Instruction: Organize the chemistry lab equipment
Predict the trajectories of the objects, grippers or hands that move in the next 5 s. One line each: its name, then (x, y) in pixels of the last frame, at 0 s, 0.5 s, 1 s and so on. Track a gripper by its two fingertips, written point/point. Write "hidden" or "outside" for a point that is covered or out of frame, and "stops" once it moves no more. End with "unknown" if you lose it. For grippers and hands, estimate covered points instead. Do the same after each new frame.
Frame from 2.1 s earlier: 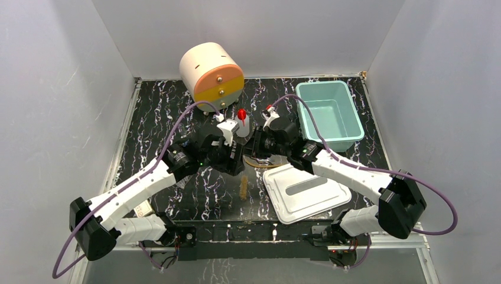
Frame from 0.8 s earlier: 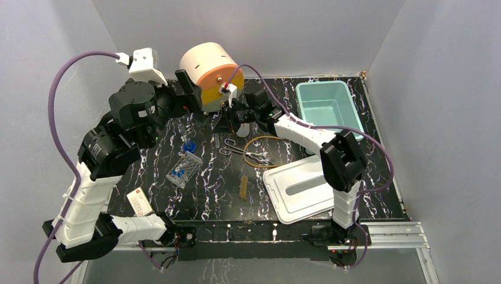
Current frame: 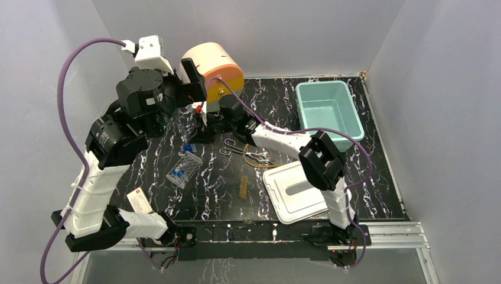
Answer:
blue-capped test tube: (189, 146) (187, 156) (184, 166) (184, 169) (183, 170) (183, 170) (183, 170) (183, 171) stops
robot's right gripper: (188, 141)/(188, 139) (182, 152)/(181, 151) (184, 163)/(184, 162) (185, 169)/(185, 167) (183, 167)/(182, 165) (183, 168)/(182, 167) (182, 168)/(182, 167) (183, 170)/(183, 168) (185, 172)/(184, 171) stops

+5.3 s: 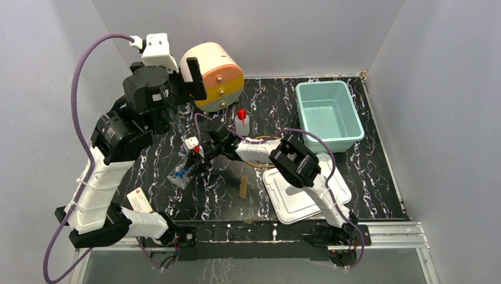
brown test tube brush: (244, 182) (244, 182) (244, 182) (244, 182) (244, 182) (244, 182) (243, 178) (245, 167) (247, 157) (247, 156) (261, 144)
robot's left gripper: (167, 78)/(200, 75) (169, 82)/(201, 80) (180, 100)/(210, 97) (212, 146)/(231, 145) (232, 168)/(245, 167) (242, 170)/(246, 170) (245, 165)/(245, 165) (249, 140)/(250, 140) stops
robot's right gripper: (187, 175)/(184, 169) (190, 174)/(186, 165) (215, 173)/(217, 163) (258, 169)/(259, 169) (277, 173)/(278, 173) (279, 175)/(279, 175) (267, 177)/(272, 177) (250, 163)/(261, 163) (248, 141)/(258, 143) (248, 119)/(254, 121) (246, 126)/(247, 126)

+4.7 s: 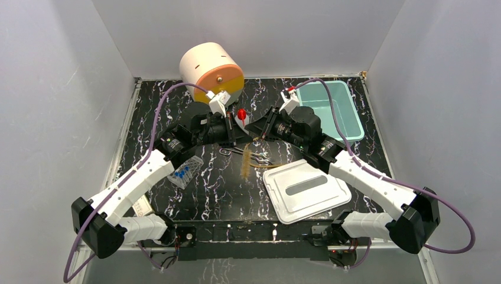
brown test tube brush: (247, 156) (273, 134) (315, 112) (315, 122) (310, 124) (313, 128) (314, 129) hidden (314, 129) stops
robot's left gripper: (252, 139)/(252, 139) (229, 131)/(248, 128) (226, 145)/(243, 140) (230, 149)/(247, 145) (227, 150)/(245, 146) (226, 149)/(245, 145) (222, 151)/(241, 146) (206, 133)/(225, 127) (202, 120)/(223, 114) (202, 124)/(224, 118) (206, 132)/(227, 126)
robot's right gripper: (246, 126)/(247, 126) (264, 108)/(264, 108) (317, 80)/(317, 80) (312, 101)/(312, 101) (305, 112)/(305, 112) (307, 108)/(311, 109) (291, 101)/(297, 101) (263, 141)/(273, 137) (257, 158)/(268, 151) (258, 161)/(265, 154) (258, 164)/(262, 159)

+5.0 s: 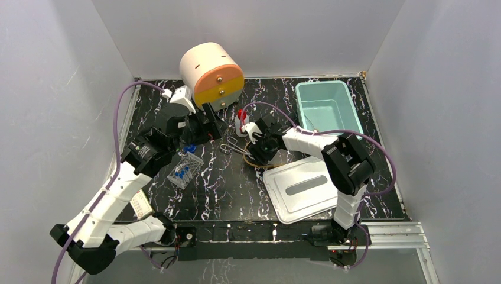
robot's left gripper: (206, 131)/(227, 125) (208, 134)/(229, 128) (213, 153)/(229, 145) (217, 157)/(233, 148) (217, 158)/(233, 149) (219, 159)/(236, 147) (225, 165)/(242, 151) (231, 165)/(245, 154) (240, 160)/(242, 159) (236, 160)/(239, 158) (233, 157)/(236, 155)
robot's right gripper: (258, 165)/(262, 159) (258, 163)/(262, 158) (259, 158)/(259, 158) (257, 158)/(259, 157) (256, 158)/(256, 158) (254, 150)/(254, 150) (258, 162)/(258, 162) (255, 166)/(255, 166) (252, 170)/(252, 170) (247, 167)/(253, 166) (237, 165)/(246, 164)

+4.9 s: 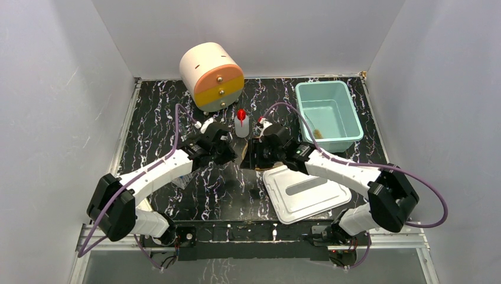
metal crucible tongs: (242, 154) (241, 149) (243, 145) (251, 127) (292, 97) (311, 101) (316, 107) (315, 114) (314, 121) stops
robot's left gripper: (233, 157)/(236, 156) (234, 152)/(237, 150) (236, 147)/(239, 145) (221, 129)/(240, 120) (206, 141)/(225, 134) (211, 150)/(229, 143) (213, 153)/(231, 145) (213, 154)/(231, 146) (213, 154)/(231, 146) (208, 149)/(228, 142) (185, 136)/(209, 128)
robot's right gripper: (241, 166)/(250, 165) (233, 163)/(242, 162) (237, 161)/(237, 161) (250, 147)/(250, 147) (309, 105)/(309, 105) (318, 117)/(318, 117) (313, 121)/(313, 121) (306, 129)/(307, 129) (305, 130)/(312, 132) (315, 110)/(325, 112) (314, 106)/(324, 107)

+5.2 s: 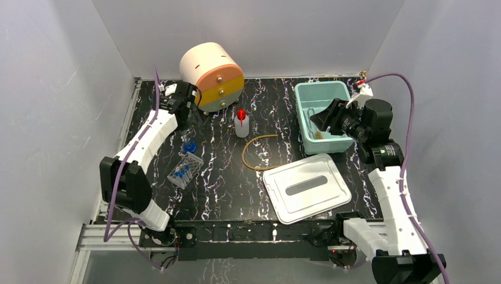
graduated cylinder with blue base: (186, 137) (187, 136) (192, 134) (224, 135) (252, 153) (255, 157) (256, 160) (258, 140) (290, 101) (306, 107) (312, 118)
robot's left gripper: (173, 132)/(191, 125) (178, 132)/(182, 130) (185, 125)/(189, 124) (214, 130)/(217, 128) (230, 146)/(232, 145) (231, 147)/(234, 147) (232, 148)/(234, 148) (207, 128)/(225, 124) (196, 125)/(215, 120) (196, 129)/(215, 124) (195, 130)/(215, 126)
robot's right gripper: (312, 116)/(322, 118) (310, 122)/(320, 123) (306, 120)/(316, 120) (258, 141)/(268, 133) (234, 154)/(244, 142) (240, 162)/(245, 154) (239, 163)/(240, 161) (248, 146)/(250, 144) (297, 97)/(301, 97) (320, 104)/(323, 104) (308, 122)/(311, 122)

